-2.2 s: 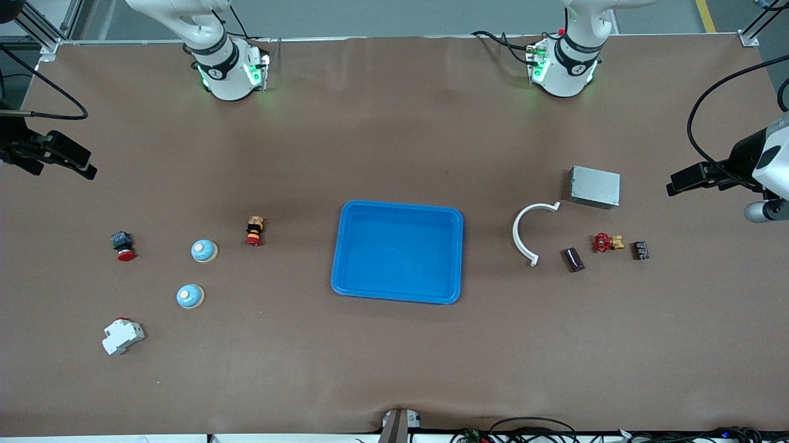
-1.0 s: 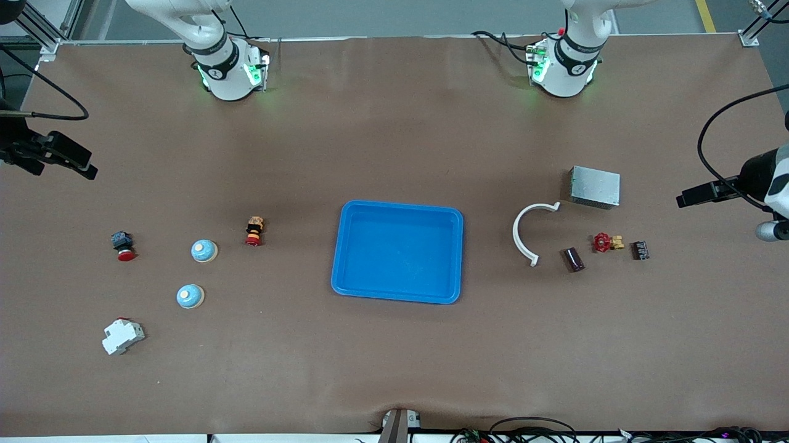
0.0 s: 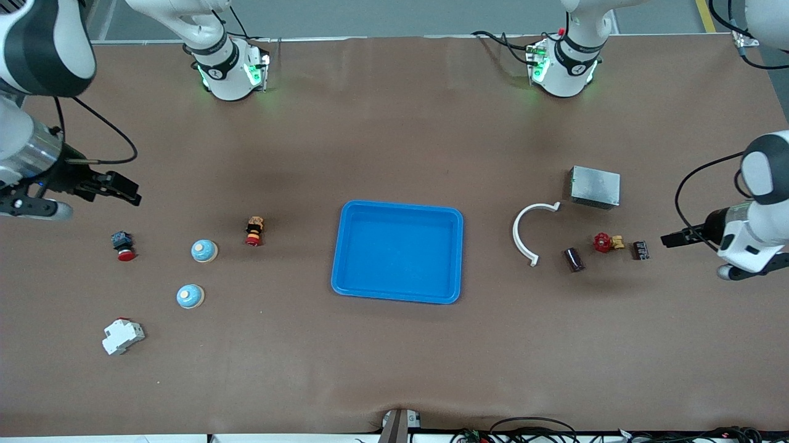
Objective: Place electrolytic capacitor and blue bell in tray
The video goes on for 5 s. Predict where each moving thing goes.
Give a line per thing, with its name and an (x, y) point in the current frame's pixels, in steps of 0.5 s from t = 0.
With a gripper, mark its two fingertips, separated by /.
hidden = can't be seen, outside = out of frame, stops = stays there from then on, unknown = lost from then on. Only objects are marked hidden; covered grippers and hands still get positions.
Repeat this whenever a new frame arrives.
blue bell: (190, 297) (190, 297) (190, 297) (190, 297) (190, 297) (190, 297) (203, 293) (246, 273) (300, 244) (352, 225) (362, 227)
black electrolytic capacitor: (641, 250) (641, 250) (641, 250) (641, 250) (641, 250) (643, 251) (650, 249) (650, 240) (614, 229) (531, 224) (470, 235)
robot's left gripper: (665, 241)/(700, 230) (650, 241)/(682, 231) (638, 253)/(669, 244) (633, 254)/(663, 245) (631, 253)/(656, 246) (636, 252)/(647, 249) (645, 251)/(656, 248) (647, 238)/(659, 234) (618, 229)/(630, 222) (528, 220)/(539, 212) (467, 229)/(476, 220)
robot's right gripper: (97, 198)/(139, 202) (138, 231)/(174, 235) (155, 270)/(189, 273) (160, 293)/(192, 295) (164, 293)/(195, 296) (170, 296)/(200, 299) (187, 298)/(209, 299) (225, 273)/(248, 277) (291, 234)/(313, 242) (339, 218)/(359, 229) (351, 219)/(370, 230)

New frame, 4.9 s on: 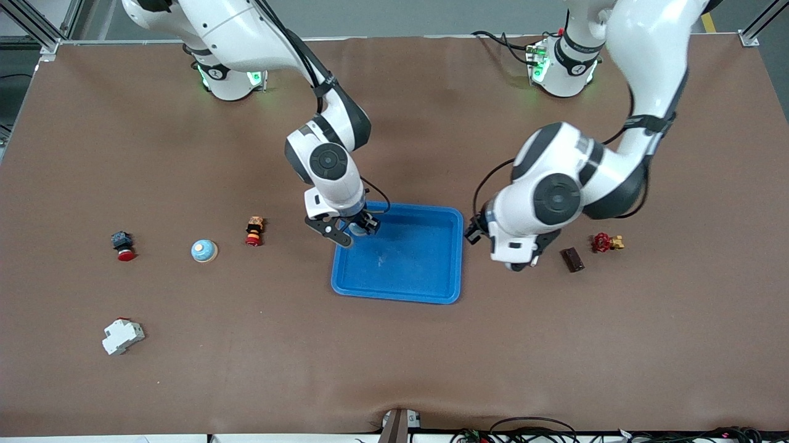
black electrolytic capacitor: (473, 234) (443, 245) (434, 251) (431, 247) (430, 245) (434, 239) (437, 234) stops
robot's left gripper: (473, 227)/(482, 218) (442, 239)/(450, 230) (435, 245)/(442, 235) (434, 239)/(441, 230) (435, 237)/(441, 228) (432, 238)/(446, 220) (456, 225)/(482, 201) (518, 223)/(552, 205) (574, 240)/(609, 224) (576, 255)/(607, 242) (563, 262)/(593, 251)
robot's right gripper: (350, 219)/(368, 230) (357, 225)/(375, 235) (359, 226)/(376, 237) (354, 226)/(378, 240) (333, 230)/(364, 244) (249, 252)/(285, 258) (188, 262)/(223, 262) (178, 257)/(211, 255) (180, 252)/(211, 248) (184, 253)/(214, 250) (188, 253)/(216, 250)

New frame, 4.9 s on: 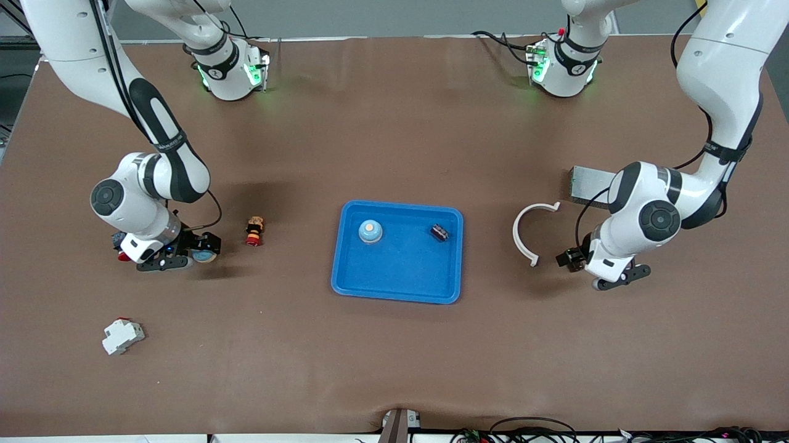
blue bell: (203, 251) (206, 253) (224, 263) (269, 265) (306, 263) (342, 264) (357, 271) stops
dark brown electrolytic capacitor: (573, 260) (573, 260) (573, 260) (573, 260) (571, 261) (568, 261) (569, 262) (557, 260) (512, 270) (465, 282) (441, 286)
robot's left gripper: (563, 261)/(594, 251) (565, 268)/(593, 255) (560, 272)/(588, 258) (556, 273)/(582, 259) (562, 271)/(579, 263) (566, 270)/(575, 265) (570, 271)/(579, 266) (563, 270)/(572, 262) (510, 282)/(519, 274) (464, 295)/(472, 287) (441, 297)/(449, 290)
robot's right gripper: (186, 253)/(216, 249) (193, 254)/(214, 251) (211, 265)/(233, 263) (261, 265)/(284, 267) (292, 260)/(314, 266) (328, 260)/(349, 267) (346, 268)/(366, 277) stops

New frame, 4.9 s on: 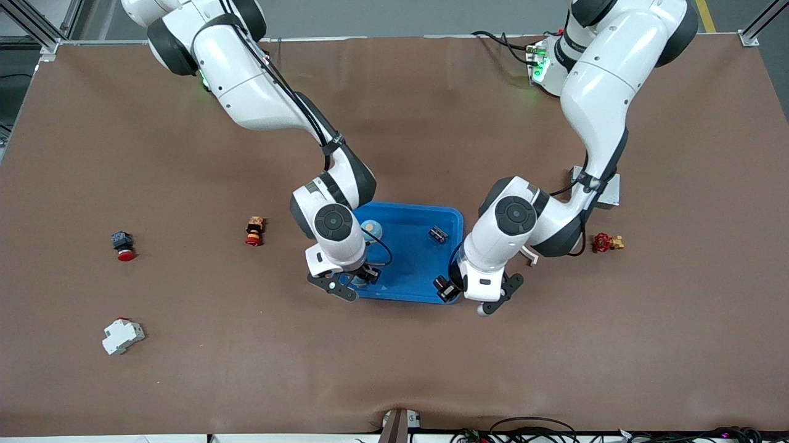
dark brown electrolytic capacitor: (444, 288) (432, 279) stops
robot's left gripper: (444, 299)/(452, 292) (429, 288)/(437, 281) (432, 286)/(440, 279) (436, 282)/(443, 275) (430, 286)/(449, 269) (455, 269)/(481, 245) (526, 228)/(562, 208) (613, 184)/(655, 172) (667, 153)/(709, 147) (649, 144)/(690, 138) (667, 147)/(712, 142)
robot's right gripper: (347, 270)/(366, 279) (342, 268)/(370, 281) (336, 263)/(367, 277) (297, 268)/(332, 279) (207, 285)/(247, 292) (123, 291)/(168, 292) (72, 254)/(120, 256) (24, 205)/(75, 208) (12, 185)/(64, 188) (23, 179)/(71, 183) (20, 170)/(70, 174)

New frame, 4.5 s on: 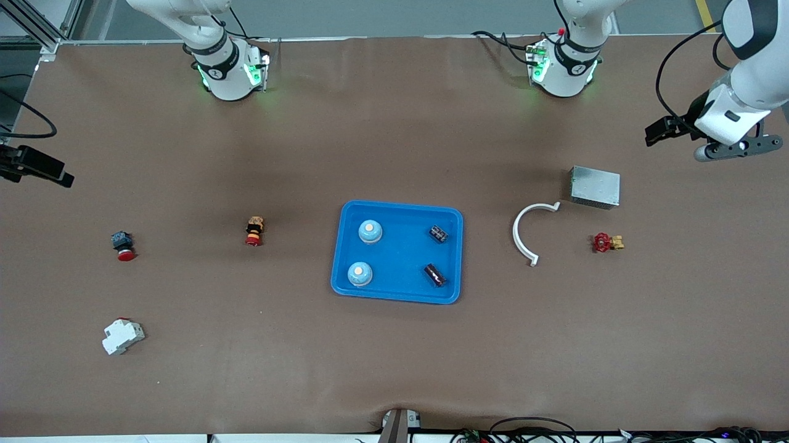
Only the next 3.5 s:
robot's left gripper: (649, 144)/(689, 138) (669, 147)/(714, 142) (693, 158)/(741, 156) (677, 165)/(724, 163) (668, 166)/(715, 163) stops
robot's right gripper: (24, 178)/(71, 183) (20, 169)/(70, 174) (18, 164)/(70, 168) (19, 167)/(71, 170) (19, 173)/(71, 176) (27, 174)/(77, 177) (33, 163)/(82, 167) (36, 163)/(83, 167)

